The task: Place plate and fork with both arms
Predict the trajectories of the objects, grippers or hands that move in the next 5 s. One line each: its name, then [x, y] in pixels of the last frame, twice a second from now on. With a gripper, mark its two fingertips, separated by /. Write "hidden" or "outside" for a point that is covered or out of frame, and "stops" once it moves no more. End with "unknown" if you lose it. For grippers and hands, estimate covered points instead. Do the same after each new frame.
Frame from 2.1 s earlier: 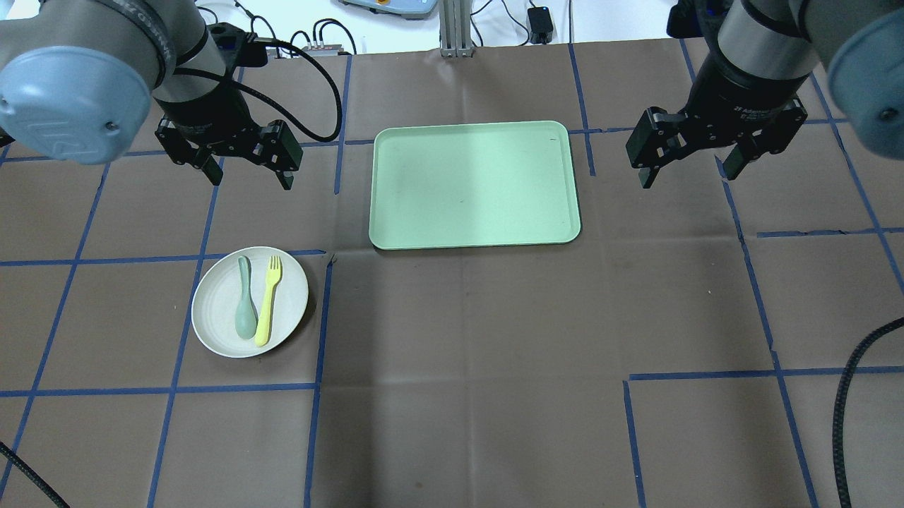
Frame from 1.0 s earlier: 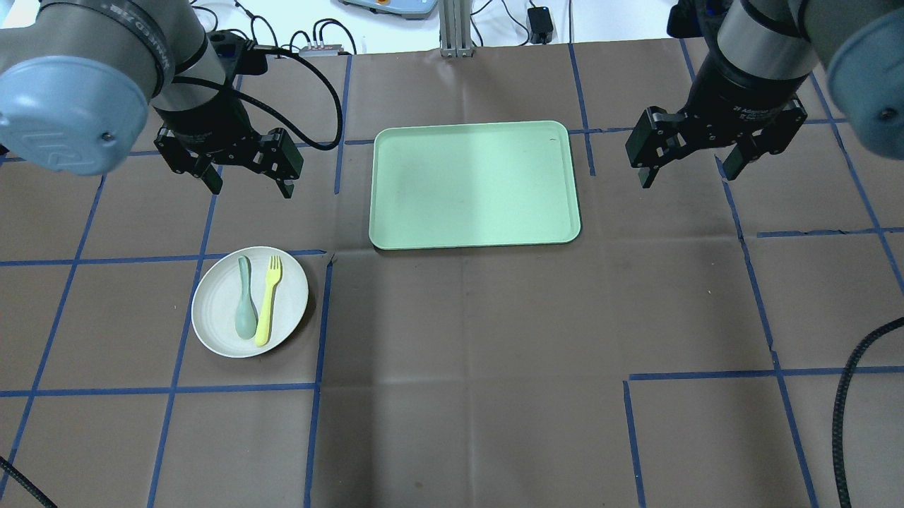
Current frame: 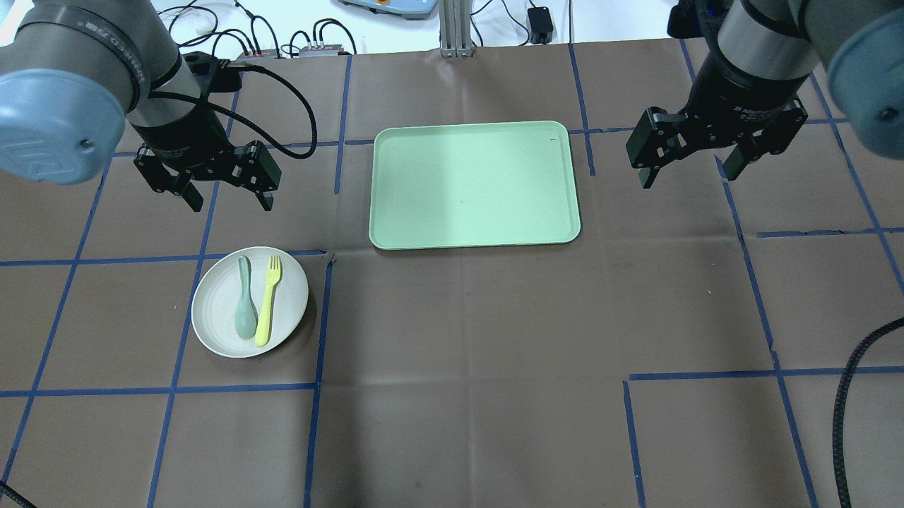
robot's left gripper: [203, 206]/[268, 205] [188, 205]/[244, 203] [153, 218]/[198, 217] [164, 259]/[200, 256] [175, 293]/[211, 290] [180, 308]/[214, 304] [191, 312]/[213, 309] [195, 312]/[210, 310] [197, 311]/[203, 310] stops

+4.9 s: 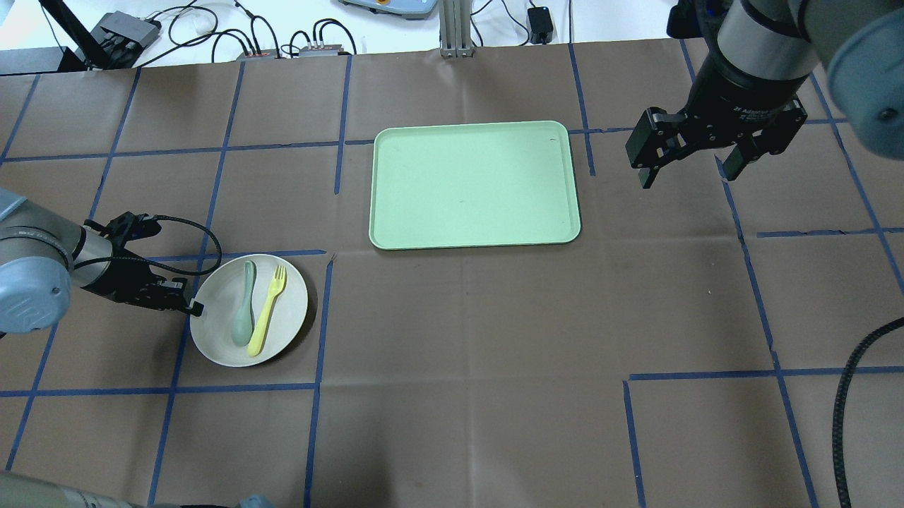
white round plate: [249, 310] [251, 307] [266, 288] [302, 258] [353, 223] [420, 196] [446, 185] [455, 169] stops
yellow fork: [267, 310] [269, 307] [285, 287] [319, 256] [369, 223] [434, 199] [460, 186] [468, 171] stops
grey-green spoon: [244, 306] [246, 302] [262, 285] [296, 257] [345, 224] [411, 196] [438, 185] [445, 169] stops
robot's left gripper: [198, 310]/[200, 310] [199, 308]/[200, 308] [209, 299]/[210, 298] [243, 273]/[244, 272] [295, 235]/[297, 234] [359, 204]/[360, 203] [393, 191]/[394, 190] [406, 170]/[408, 170] stops

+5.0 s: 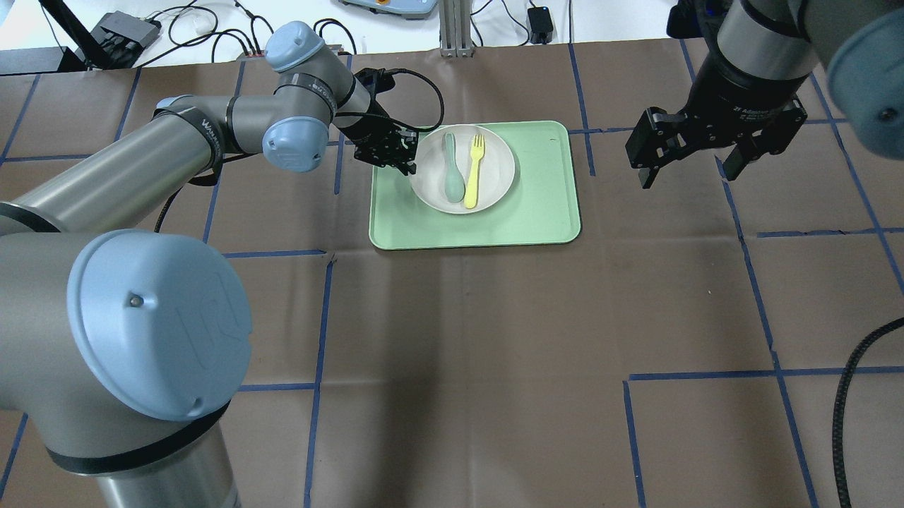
robot's left gripper: [408, 169]/[411, 169] [397, 170]/[412, 167] [324, 179]/[374, 174] [240, 208]/[306, 207] [201, 230]/[277, 230] [212, 229]/[286, 231] [228, 212]/[297, 217] [231, 205]/[300, 210] [226, 205]/[295, 211] [194, 201]/[267, 212] [193, 204]/[267, 210]
robot's right gripper: [647, 181]/[724, 174] [647, 181]/[724, 174] [646, 181]/[724, 175] [645, 181]/[722, 175] [645, 174]/[723, 168] [626, 145]/[702, 143] [545, 133]/[612, 131] [466, 134]/[525, 133] [450, 148]/[502, 148] [456, 160]/[498, 160] [465, 169]/[492, 169]

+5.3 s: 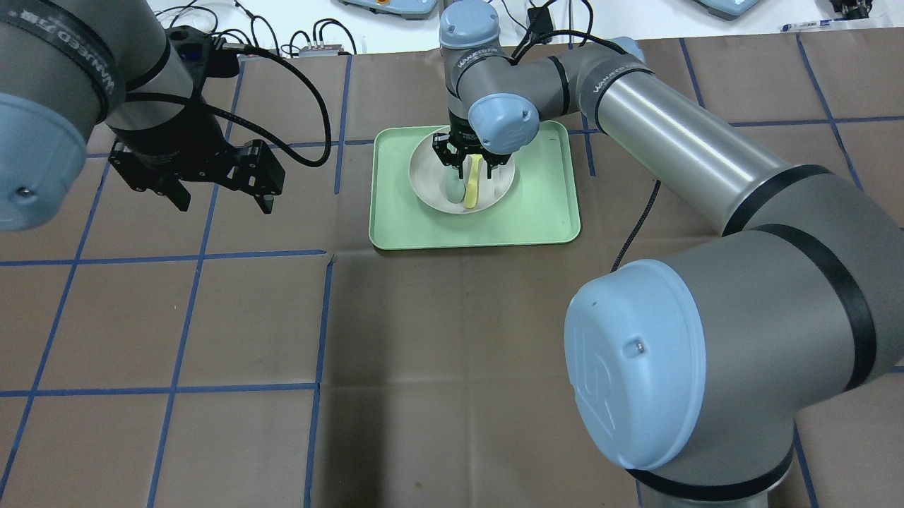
yellow fork: [473, 172] [473, 172] [473, 172] [473, 172] [474, 171] [477, 166] [479, 160] [483, 154] [516, 157] [549, 171] [552, 179]
robot's right gripper: [466, 173]/[491, 173] [465, 174]/[491, 174] [465, 175]/[490, 175] [466, 176]/[490, 176] [469, 177]/[488, 177] [474, 177]/[482, 177] [470, 164]/[479, 165] [481, 159]/[491, 160] [532, 168]/[541, 168] [551, 180]/[560, 180] [546, 183]/[558, 183]

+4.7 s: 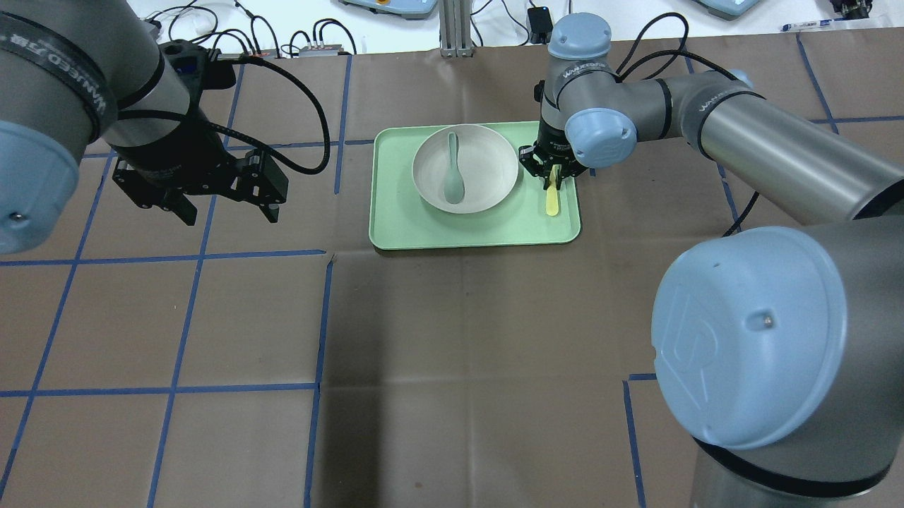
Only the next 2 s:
robot's left gripper: [197, 219]/[272, 216] [196, 218]/[271, 216] [196, 221]/[271, 218] [198, 224]/[273, 221] [210, 231]/[283, 227]
robot's right gripper: [550, 184]/[559, 185] [540, 180]/[565, 180] [541, 162]/[591, 162] [582, 166]/[641, 165] [615, 179]/[685, 179]

